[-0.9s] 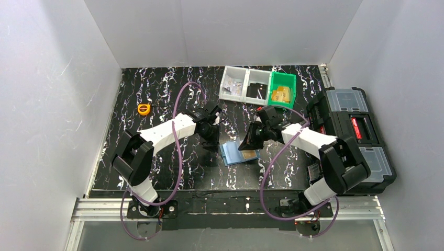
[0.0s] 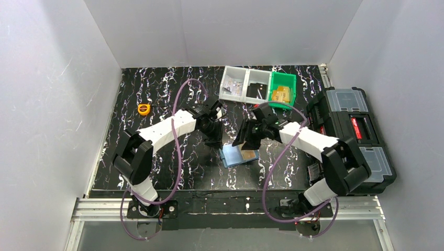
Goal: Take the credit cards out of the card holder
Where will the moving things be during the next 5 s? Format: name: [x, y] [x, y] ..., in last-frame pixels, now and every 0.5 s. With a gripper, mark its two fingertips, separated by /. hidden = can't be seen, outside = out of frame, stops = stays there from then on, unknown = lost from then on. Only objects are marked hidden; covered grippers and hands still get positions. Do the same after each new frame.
orange credit card: [248, 151] [247, 150] [247, 150] [246, 150] [245, 150] [243, 150] [241, 150] [237, 150] [234, 150] [230, 150] [226, 150]
robot's left gripper: [221, 148]/[223, 148] [238, 151]/[242, 150] [239, 154]/[243, 153] [239, 154]/[242, 153] [239, 154]/[241, 153] [239, 153]/[239, 153] [235, 153]/[235, 153] [232, 152]/[232, 152] [229, 152]/[229, 152] [223, 152]/[223, 152] [221, 150]/[221, 150]
robot's right gripper: [233, 144]/[242, 148] [249, 148]/[255, 150] [252, 150]/[256, 152] [250, 153]/[253, 154] [250, 154]/[252, 154] [249, 154]/[251, 155] [247, 155]/[248, 155] [245, 155]/[246, 155] [245, 155]/[246, 155] [245, 155]/[246, 155] [238, 148]/[247, 151]

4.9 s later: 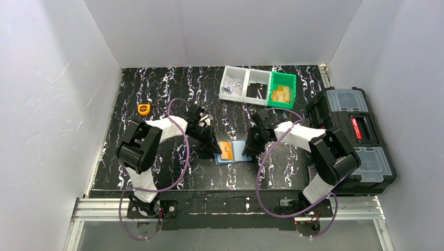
orange credit card: [226, 150] [226, 148] [227, 143] [229, 134] [232, 129] [241, 123] [276, 95] [280, 90] stops
robot's left gripper: [222, 151]/[222, 151] [221, 147]/[221, 147] [222, 142]/[222, 142] [224, 135]/[224, 135] [221, 140]/[224, 134] [214, 141]/[224, 131] [211, 140]/[222, 131] [210, 140]/[221, 132] stops
robot's right gripper: [243, 153]/[247, 155] [234, 144]/[246, 148] [230, 140]/[240, 148] [230, 135]/[233, 141] [231, 134]/[231, 134] [242, 124]/[242, 124] [276, 95]/[276, 95] [278, 86]/[278, 86] [282, 85]/[282, 85] [280, 85]/[285, 90] [280, 82]/[289, 91]

